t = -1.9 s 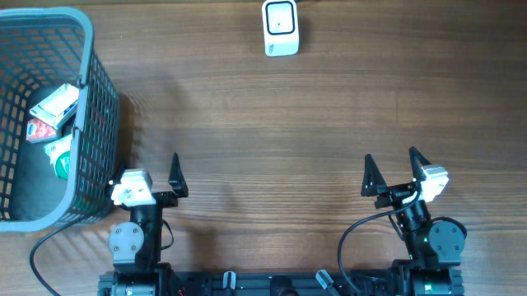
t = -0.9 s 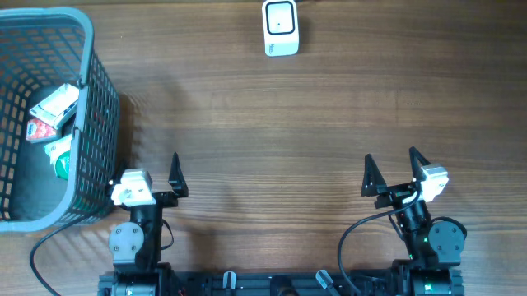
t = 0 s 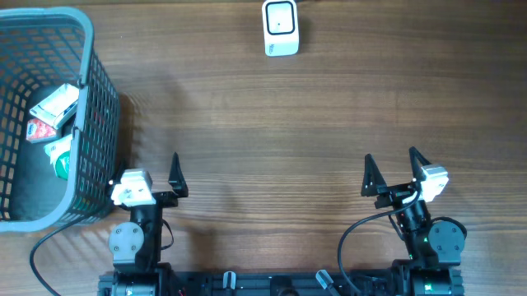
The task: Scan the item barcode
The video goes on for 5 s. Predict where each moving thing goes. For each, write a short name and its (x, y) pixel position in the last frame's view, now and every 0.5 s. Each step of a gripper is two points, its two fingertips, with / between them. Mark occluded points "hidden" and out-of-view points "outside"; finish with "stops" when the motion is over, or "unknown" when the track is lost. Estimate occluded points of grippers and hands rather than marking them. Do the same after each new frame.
jar with green lid: (66, 165) (66, 165) hidden (66, 165) (66, 165) (66, 165) hidden (51, 134) (183, 71) (291, 157) (284, 151)
robot's left gripper: (127, 159)/(172, 155) (155, 161)/(195, 165) (157, 103)/(200, 113) (19, 89)/(38, 43) (39, 176)/(42, 131) (60, 176)/(72, 137) (83, 190)/(93, 164) (50, 153)/(58, 127) (171, 77)/(197, 58) (289, 141)/(311, 155) (278, 86)/(309, 118)

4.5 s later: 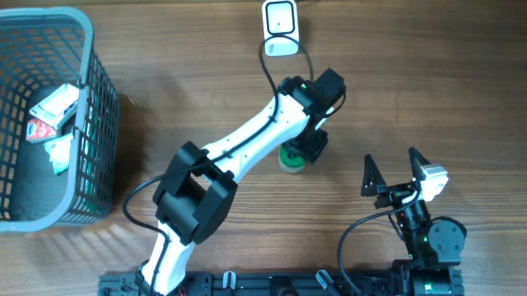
jar with green lid: (291, 157) (284, 151) (278, 146) stops
small mint-green packet: (62, 153) (62, 153) (62, 153) (62, 153) (52, 143) (3, 90) (189, 63) (212, 107) (235, 151) stops
robot's left gripper: (289, 141)/(311, 155) (278, 86)/(309, 118) (25, 120)/(50, 71) (63, 166)/(72, 128) (87, 158)/(88, 153) outside (204, 96)/(205, 95) (229, 157)/(244, 153) (153, 68)/(205, 48) outside (37, 145)/(43, 107)

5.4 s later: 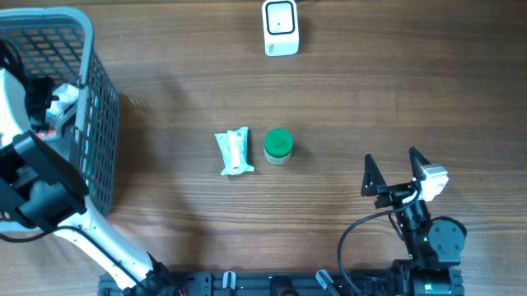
white packet with blue print: (58, 105) (58, 105) (56, 98) (49, 88) (12, 53) (168, 44) (317, 116) (336, 156) stops
robot's left gripper: (44, 128)/(49, 98) (52, 130)/(57, 106) (56, 120)/(56, 120) (36, 100)/(36, 100) (0, 84)/(0, 84) (155, 70)/(155, 70) (297, 116)/(297, 116) (304, 151)/(343, 152) (132, 50)/(185, 30) (11, 132)/(19, 85) (51, 133)/(53, 103)

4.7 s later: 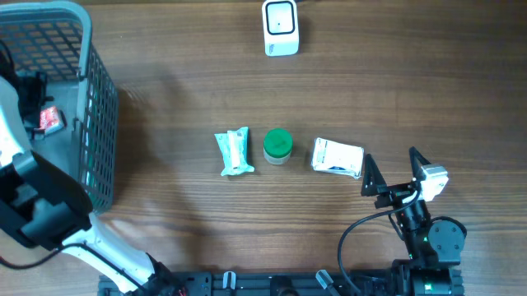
jar with green lid: (278, 146) (278, 146) (278, 146) (278, 146) (278, 146) (278, 146) (280, 146) (310, 151) (318, 152) stops
small mint-green packet: (235, 151) (235, 151) (235, 151) (235, 151) (235, 151) (235, 151) (250, 153) (283, 154) (291, 154) stops
white packet with blue print: (338, 158) (338, 158) (338, 158) (338, 158) (338, 158) (338, 158) (338, 158) (351, 159) stops
small red tissue pack: (47, 121) (47, 121) hidden (91, 41) (188, 110) (196, 134) (226, 146) (258, 152) (261, 153) (257, 154) (257, 154)
robot's left gripper: (35, 134)/(39, 93) (54, 131)/(56, 111) (57, 121)/(57, 121) (44, 46)/(45, 46) (205, 132)/(205, 132) (191, 145)/(191, 145) (217, 157)/(218, 157) (269, 158)/(269, 159) (227, 95)/(264, 119) (6, 94)/(36, 55) (14, 109)/(32, 71)

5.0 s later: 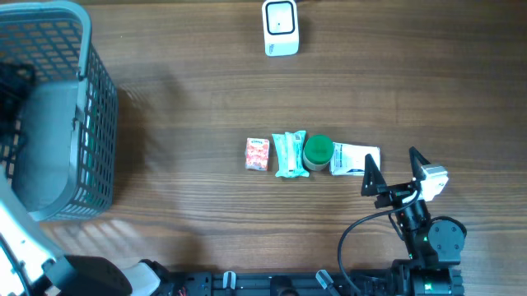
large green and white pouch: hidden hidden hidden hidden hidden (36, 87) (47, 113) (61, 146) (57, 146) (53, 143) (45, 126)
robot's left gripper: (14, 109)/(32, 71) outside/(21, 67) (40, 129)/(72, 98) (69, 152)/(100, 126) (91, 148)/(94, 145) (54, 105)/(54, 105) (15, 76)/(15, 76) outside/(18, 75) (52, 162)/(88, 140) (72, 147)/(74, 145) (59, 145)/(99, 137)

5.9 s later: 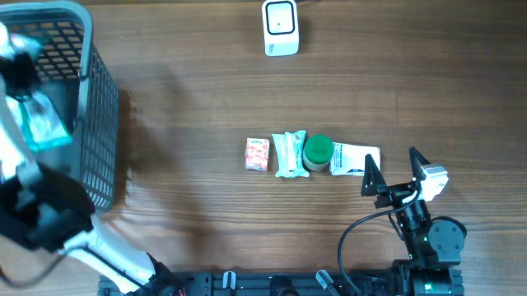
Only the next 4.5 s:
large green and white pouch: (31, 95) (101, 80) (176, 129) (221, 159) stops
robot's left gripper: (24, 83)/(25, 83) (130, 48)/(130, 48) (205, 131)/(205, 130) (223, 146)/(230, 107) outside (0, 20)/(112, 19) outside/(32, 233) outside outside (65, 172)/(140, 179)
robot's right gripper: (368, 155)/(409, 148) (368, 155)/(409, 148) (368, 155)/(409, 148) (368, 155)/(409, 148) (368, 155)/(409, 148) (368, 155)/(409, 148) (380, 149)/(397, 154) (363, 158)/(356, 169) (328, 205)/(329, 198) (326, 216)/(325, 207)

